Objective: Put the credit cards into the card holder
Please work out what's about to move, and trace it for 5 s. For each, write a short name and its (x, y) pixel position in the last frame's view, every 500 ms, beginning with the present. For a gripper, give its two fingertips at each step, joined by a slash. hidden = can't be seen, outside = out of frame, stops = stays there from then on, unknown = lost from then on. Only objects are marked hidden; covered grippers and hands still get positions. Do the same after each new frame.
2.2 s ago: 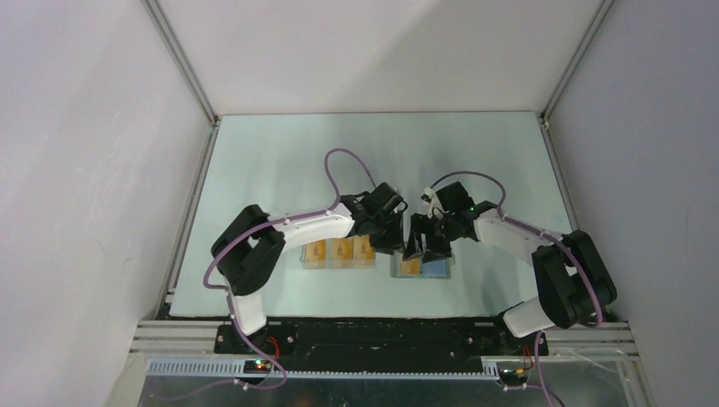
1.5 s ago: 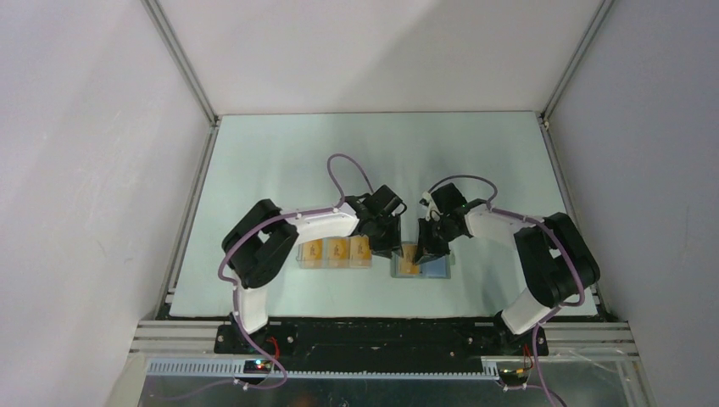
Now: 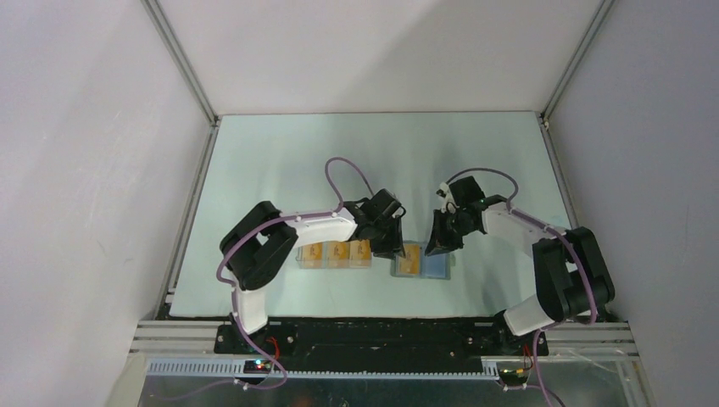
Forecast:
orange credit card with striped back: (410, 260) (413, 258) (417, 257) (422, 260) (430, 261) (438, 262) (444, 263) stops
robot's left gripper: (394, 256)/(404, 255) (400, 256)/(403, 255) (409, 253)/(413, 252) (414, 253)/(424, 252) (423, 250)/(433, 249) (425, 260)/(438, 259) (436, 265)/(453, 262) (437, 264)/(456, 260) (416, 249)/(435, 245) (357, 241)/(375, 236) (340, 251)/(347, 248)
robot's right gripper: (426, 253)/(426, 253) (425, 263)/(425, 263) (424, 264)/(424, 264) (426, 259)/(426, 259) (431, 251)/(437, 253) (437, 239)/(457, 245) (442, 238)/(463, 246) (443, 236)/(460, 243) (443, 229)/(461, 238) (415, 233)/(432, 238) (374, 239)/(384, 241)

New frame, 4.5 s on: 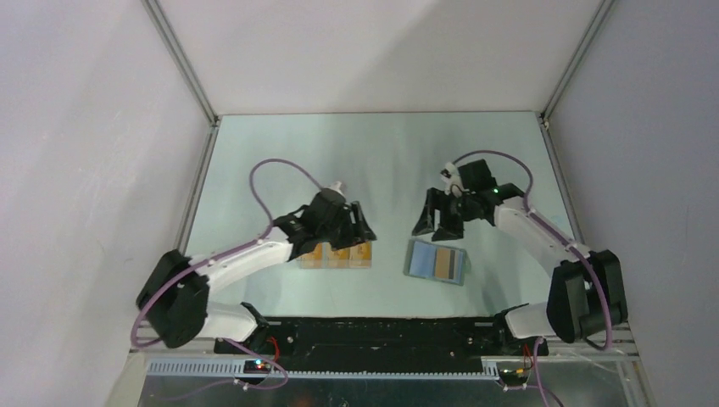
robot's left gripper: (356, 241)/(374, 236) (340, 251)/(347, 248) (350, 252)/(354, 250) (354, 246)/(355, 245) (353, 247)/(358, 245) stops
robot's right gripper: (414, 233)/(431, 238) (374, 239)/(384, 241) (372, 246)/(374, 246) stops

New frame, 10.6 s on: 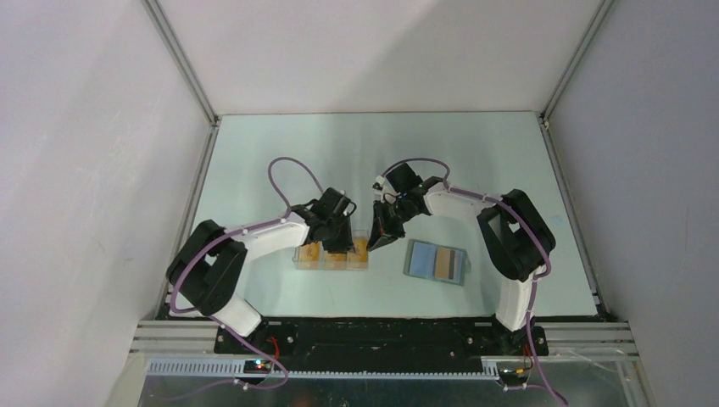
orange credit card: (357, 250) (357, 250) (357, 250) (357, 250) (357, 250) (357, 250) (357, 250) (356, 250) (356, 250) (353, 219) (371, 206)
robot's left gripper: (349, 251)/(354, 250) (349, 251)/(356, 250) (349, 251)/(359, 251) (347, 254)/(359, 254) (349, 254)/(352, 254) (350, 251)/(351, 251) (351, 250)/(351, 250) (363, 247)/(365, 247) (363, 254)/(363, 254) (350, 225)/(350, 225) (375, 212)/(375, 212)
robot's right gripper: (368, 249)/(368, 249) (368, 250)/(368, 250) (368, 250)/(368, 250) (368, 250)/(368, 250) (368, 250)/(368, 250) (368, 250)/(368, 250) (368, 250)/(368, 250) (368, 250)/(368, 250) (368, 250)/(368, 250) (373, 226)/(386, 229) (388, 204)/(390, 206)

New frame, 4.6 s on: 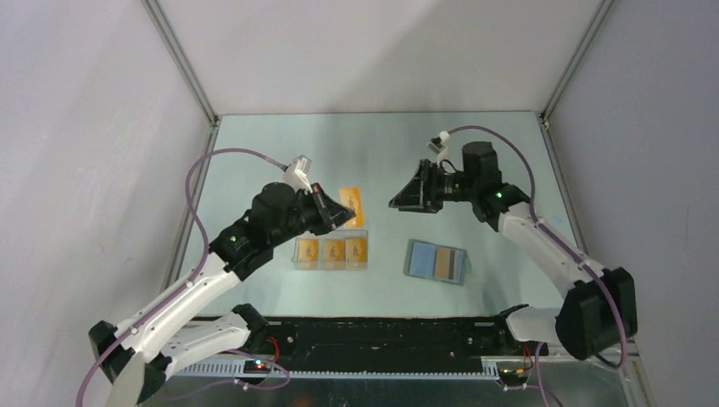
orange credit card: (352, 207) (378, 206) (380, 206) (433, 219) (441, 243) (444, 255) (441, 256) (437, 259) (435, 262) (425, 263) (419, 262)
robot's left gripper: (354, 212)/(354, 212) (380, 210)/(380, 210) (381, 209)/(382, 209) (388, 229)/(397, 224) (415, 248)/(419, 246) (411, 255)/(413, 255) (411, 255)/(413, 255) (410, 256)/(410, 256) (410, 256)/(410, 256) (406, 256)/(406, 256) (399, 257)/(399, 257)
robot's right gripper: (389, 204)/(397, 207) (385, 201)/(385, 202) (379, 201)/(379, 201) (434, 213)/(434, 213) (446, 247)/(446, 247) (446, 248)/(446, 248) (442, 248)/(442, 248) (435, 256)/(435, 256) (433, 259)/(433, 259) (421, 258)/(425, 260) (416, 257)/(433, 262)

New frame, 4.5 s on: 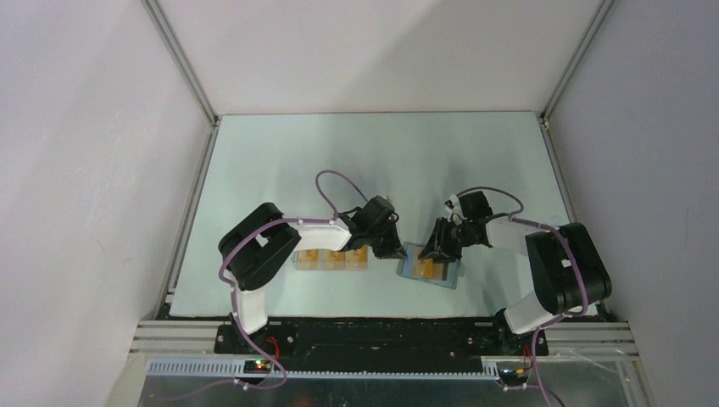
grey-green card holder with blue sleeves: (429, 265) (426, 264) (424, 263) (425, 263) (429, 263) (427, 264) (419, 265) stops
clear plastic tray of orange cards: (330, 250) (329, 250) (327, 251) (324, 252) (324, 252) (324, 252) (324, 252) (322, 252) (316, 254) (310, 255) (309, 255)
orange credit card with striped back: (439, 266) (437, 266) (434, 265) (436, 266) (439, 266) (436, 266) (429, 266) stops
orange credit card: (425, 263) (418, 261) (412, 260) (415, 259) (418, 261) (415, 263) (406, 264) stops
robot's left gripper: (406, 256)/(406, 256) (398, 257)/(398, 257) (391, 256)/(397, 254) (395, 254)/(406, 249) (402, 257)/(409, 252) (412, 255)/(420, 250) (418, 257)/(427, 252) (388, 254)/(399, 248) (387, 254)/(400, 247) (375, 260)/(391, 253) (389, 262)/(401, 256)
robot's right gripper: (420, 257)/(425, 260) (416, 257)/(432, 263) (410, 259)/(419, 262) (425, 257)/(437, 260) (428, 264)/(431, 265) (422, 264)/(425, 265) (405, 261)/(409, 263) (416, 255)/(423, 257) (439, 265)/(440, 265) stops

